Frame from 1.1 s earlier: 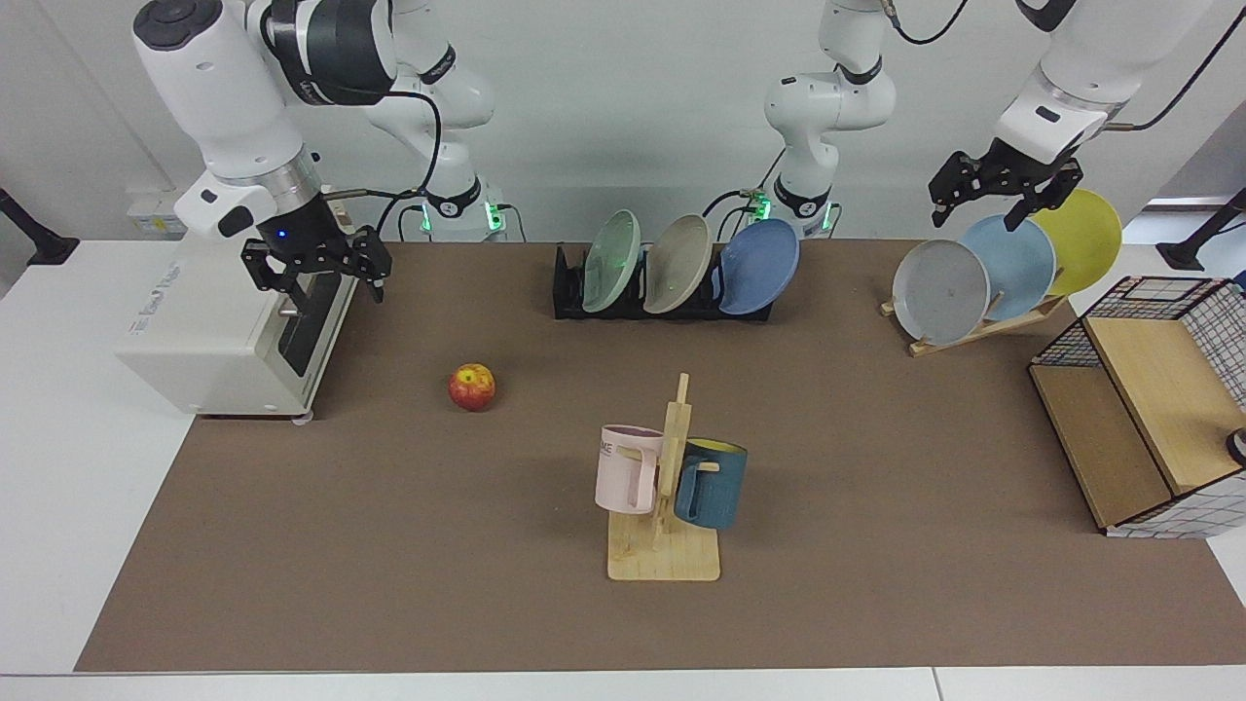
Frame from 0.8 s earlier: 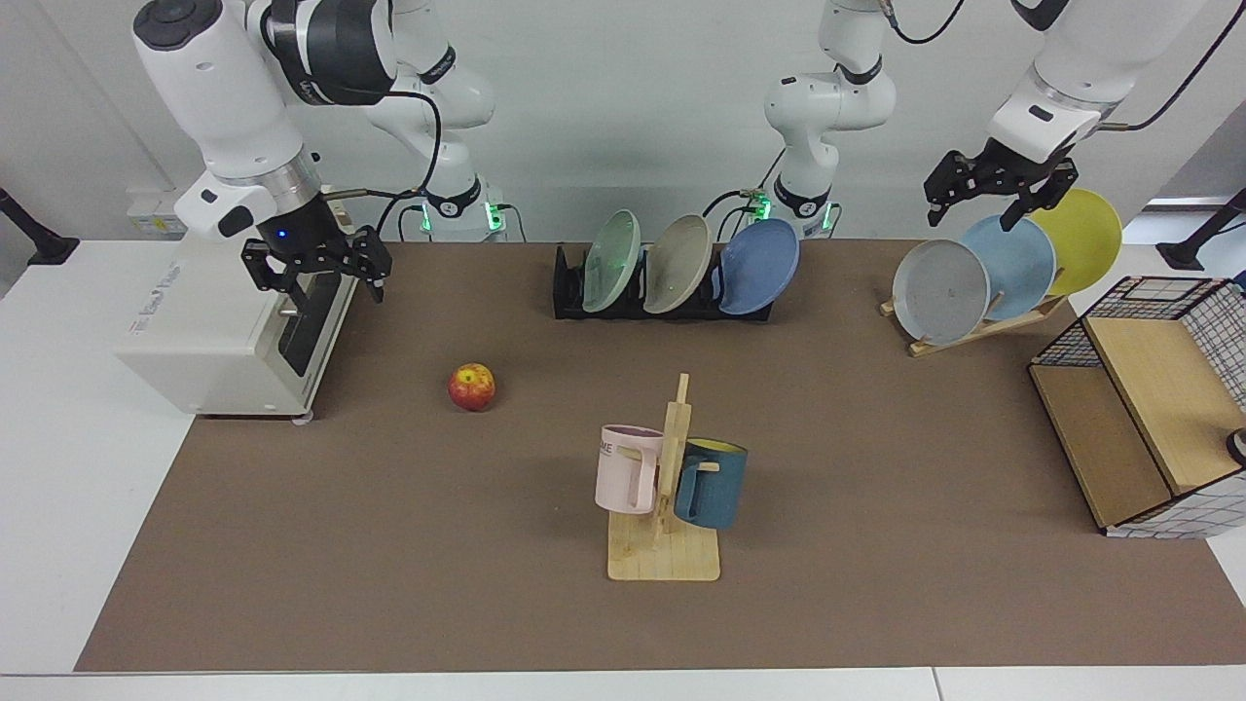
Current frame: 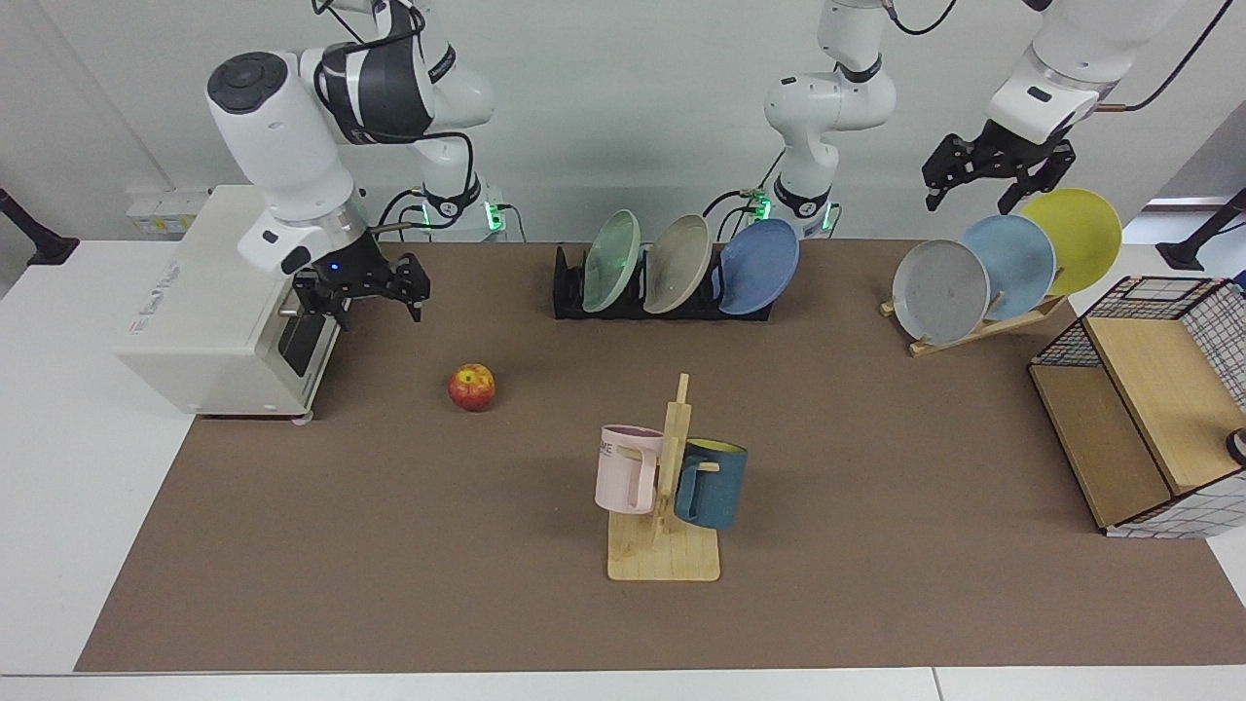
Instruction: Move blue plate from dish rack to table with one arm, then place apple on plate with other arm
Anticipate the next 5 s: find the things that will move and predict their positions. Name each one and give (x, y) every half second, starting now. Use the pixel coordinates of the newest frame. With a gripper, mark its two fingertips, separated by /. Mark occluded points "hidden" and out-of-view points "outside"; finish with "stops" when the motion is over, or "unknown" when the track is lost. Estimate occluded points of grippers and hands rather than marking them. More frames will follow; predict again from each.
red apple: (471, 386) (471, 386) (471, 386) (471, 386) (470, 387) (451, 365) (438, 347) (431, 335) (430, 333) (431, 333) (452, 343)
blue plate: (757, 267) (757, 267) (757, 267) (757, 267) (752, 265) (764, 259) (754, 291) (720, 343) (678, 376) (658, 391) (658, 391)
robot's left gripper: (936, 207)/(1003, 210) (832, 205)/(895, 207) (788, 234)/(842, 231) (779, 247)/(824, 243) (779, 244)/(787, 243) (788, 229)/(795, 228) (814, 252)/(821, 251) (757, 318)/(762, 319) (714, 367)/(719, 368) (695, 362)/(718, 367) (744, 335)/(781, 341)
robot's right gripper: (347, 327)/(413, 318) (421, 359)/(480, 353) (438, 374)/(492, 368) (449, 397)/(500, 393) (455, 401)/(495, 397) (436, 376)/(481, 373) (417, 352)/(466, 349) (413, 345)/(462, 342) (413, 345)/(462, 342) (413, 345)/(462, 342) (434, 357)/(482, 352)

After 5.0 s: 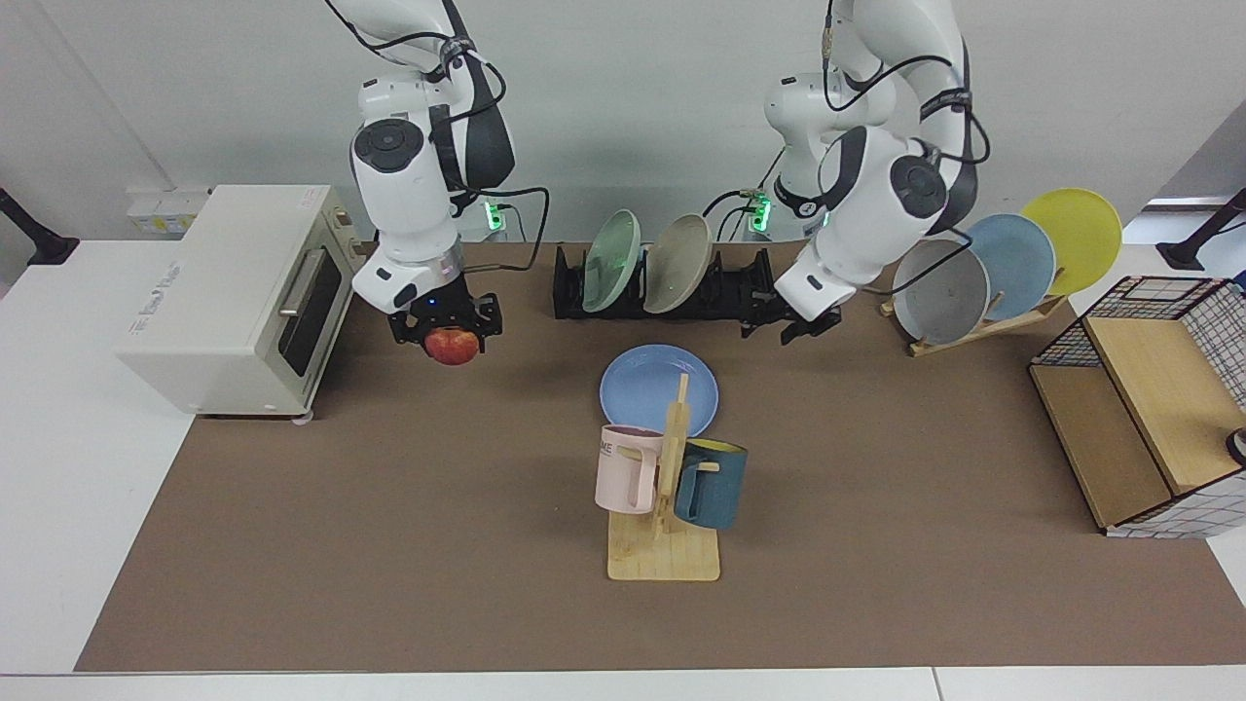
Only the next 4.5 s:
red apple: (452, 343) (544, 350) (618, 348) (651, 358) (656, 366) stops
robot's left gripper: (744, 335)/(781, 341) (825, 279)/(890, 283) (884, 230)/(953, 235) (892, 232)/(961, 236) stops
robot's right gripper: (434, 357)/(482, 352) (523, 364)/(567, 361) (612, 353)/(654, 354) (634, 370)/(673, 373) (634, 377)/(674, 381) (631, 370)/(683, 374) (529, 374)/(591, 370) (363, 373)/(432, 362) (324, 320)/(395, 310) (332, 318)/(401, 307)

